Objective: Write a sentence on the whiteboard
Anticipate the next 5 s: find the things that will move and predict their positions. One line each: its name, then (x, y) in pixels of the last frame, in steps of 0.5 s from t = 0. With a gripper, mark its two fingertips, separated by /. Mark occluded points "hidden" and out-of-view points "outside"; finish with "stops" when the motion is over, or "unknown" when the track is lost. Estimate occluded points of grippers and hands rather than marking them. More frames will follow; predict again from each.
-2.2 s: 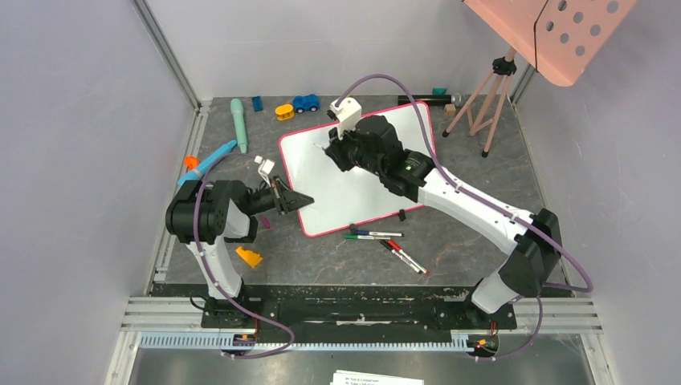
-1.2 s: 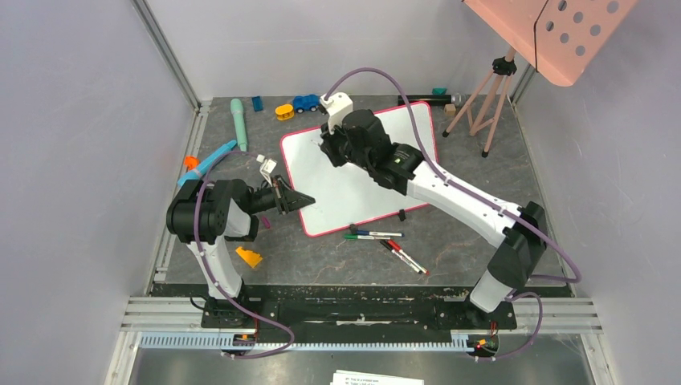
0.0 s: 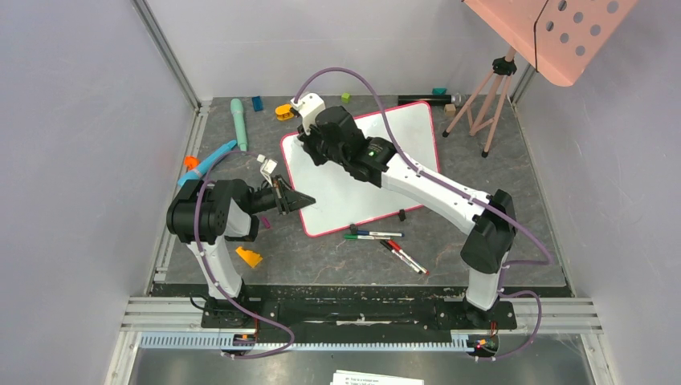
marker pen: (310, 147) (309, 147) (309, 147) (309, 150) (312, 157) (314, 160) (312, 155) (309, 148) stops
robot's right gripper: (305, 145)/(306, 145) (305, 145)/(306, 144) (306, 144)/(307, 143) (307, 147)/(308, 146) (312, 158)/(313, 157) (313, 161)/(314, 160) (309, 153)/(310, 152) (305, 142)/(306, 141) stops

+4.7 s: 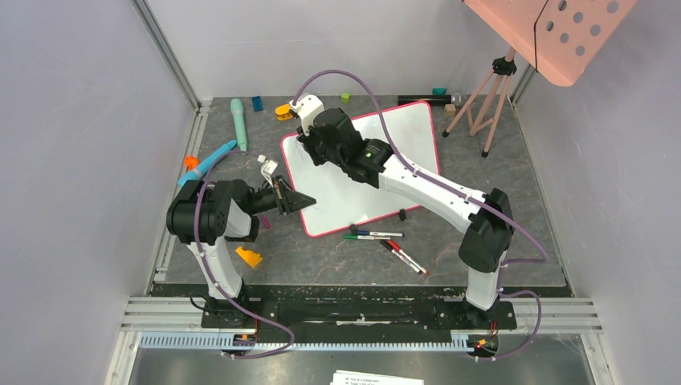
marker pen: (310, 148) (310, 148) (311, 148) (312, 148) (314, 150) (314, 152) (314, 153) (318, 154) (326, 155) (331, 153) (331, 148)
robot's right gripper: (307, 144)/(308, 143) (309, 144)/(310, 143) (312, 144)/(313, 143) (314, 145)/(315, 144) (317, 149)/(318, 149) (314, 154)/(315, 153) (314, 155)/(315, 154) (320, 157)/(321, 156) (323, 158)/(324, 157) (331, 149)/(332, 149) (329, 146)/(330, 146)

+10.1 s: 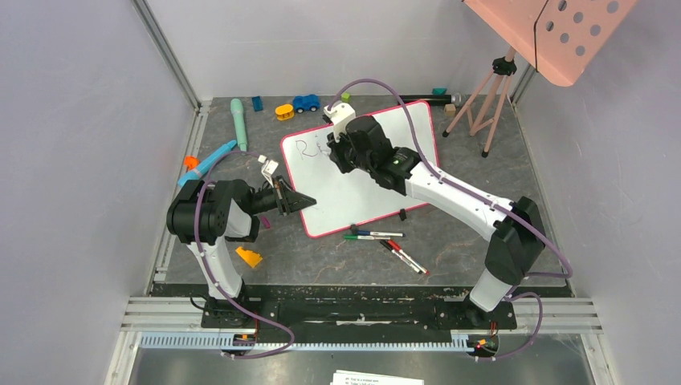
marker pen: (335, 155) (337, 154) (342, 135) (346, 142) (347, 145) (346, 147) (342, 150) (340, 150) stops
robot's right gripper: (333, 154)/(334, 153) (334, 153)/(336, 152) (339, 130)/(340, 130) (345, 139)/(346, 139) (345, 142)/(346, 141) (344, 144)/(346, 144) (340, 149)/(341, 149) (338, 148)/(339, 147) stops

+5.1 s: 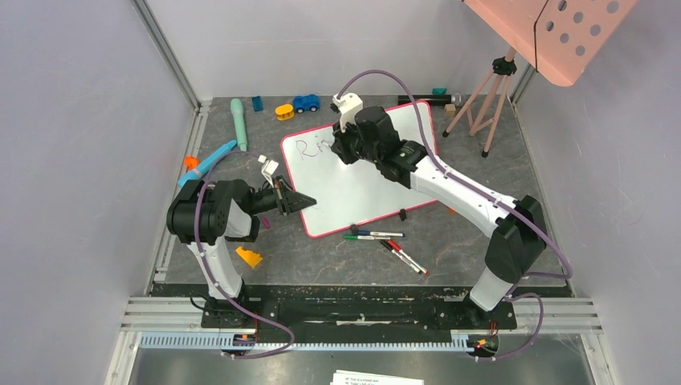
marker pen: (336, 148) (338, 149) (342, 150) (344, 155) (344, 154) (355, 142) stops
robot's right gripper: (335, 146)/(336, 145) (337, 147)/(338, 146) (341, 147)/(343, 147) (343, 153)/(344, 153) (339, 155)/(340, 155) (351, 139)/(353, 139) (350, 142)/(351, 141) (348, 144)/(349, 143) (349, 144)/(350, 144) stops

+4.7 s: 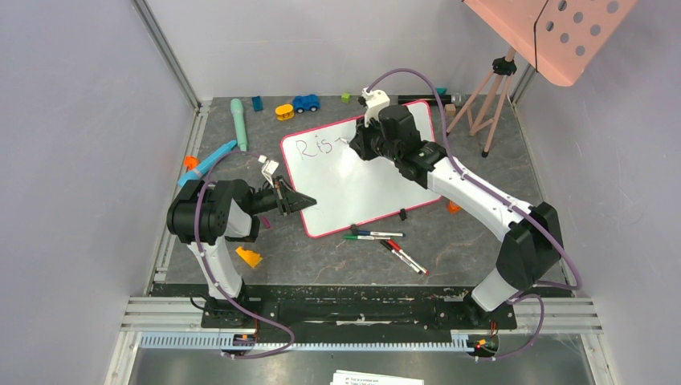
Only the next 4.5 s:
marker pen: (354, 145) (353, 143) (351, 142) (350, 145) (352, 150) (358, 150) (362, 151) (366, 152) (369, 154) (370, 156)
robot's right gripper: (353, 142)/(354, 141) (353, 139)/(354, 139) (349, 140)/(350, 139) (348, 143)/(349, 142) (351, 149)/(352, 148) (357, 148)/(358, 147) (360, 142)/(361, 142) (366, 147)/(367, 147) (368, 152)/(369, 152) (369, 154)/(370, 153)

